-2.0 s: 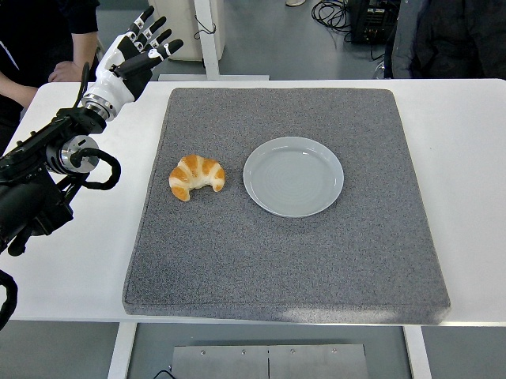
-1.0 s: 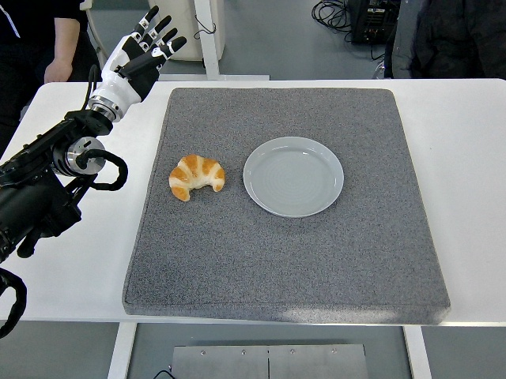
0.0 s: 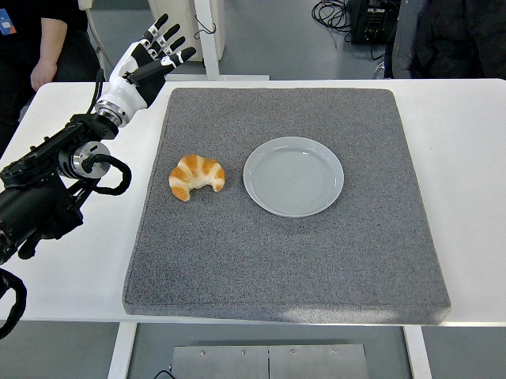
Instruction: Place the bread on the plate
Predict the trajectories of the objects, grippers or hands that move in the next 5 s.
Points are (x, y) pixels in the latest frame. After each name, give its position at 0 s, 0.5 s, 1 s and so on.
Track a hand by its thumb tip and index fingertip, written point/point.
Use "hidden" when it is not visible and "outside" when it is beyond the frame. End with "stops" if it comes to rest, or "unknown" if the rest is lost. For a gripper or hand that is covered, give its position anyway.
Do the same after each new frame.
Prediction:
croissant: (197, 176) (197, 176) (197, 176) (197, 176) (197, 176) (197, 176) (197, 176) (197, 171) (198, 168) (198, 138) (259, 117)
black and white robot hand: (195, 51)/(166, 15) (205, 57)/(176, 0) (204, 95)/(215, 22) (185, 148)/(209, 76) (191, 178)/(210, 109) (195, 190)/(210, 124) (204, 191)/(216, 126) (209, 179)/(223, 137) (212, 171)/(223, 148) (213, 141)/(221, 123) (272, 122)/(285, 105)

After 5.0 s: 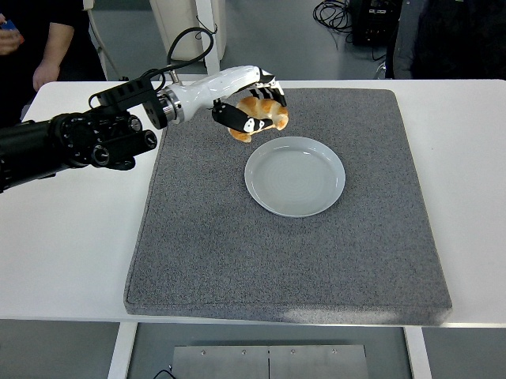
croissant: (259, 117) (297, 126) (289, 147) (290, 140) (273, 154) (270, 161) stops
black and white robot hand: (272, 122)/(285, 105) (311, 134)/(326, 118) (302, 154)/(317, 139) (303, 148)/(318, 133) (285, 161)/(300, 147) (284, 167)/(297, 152) (284, 168)/(305, 138) (287, 165)/(312, 108) (303, 117)/(312, 46) (274, 50)/(254, 0) (197, 8)/(154, 0)

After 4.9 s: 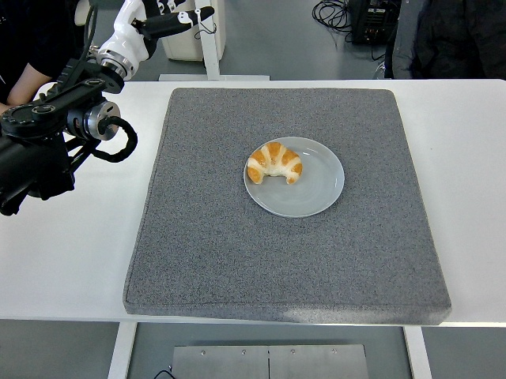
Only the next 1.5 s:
black and white robot hand: (213, 10)/(172, 0) (149, 1)/(102, 0) (152, 23)/(109, 0) (200, 48)/(160, 17)

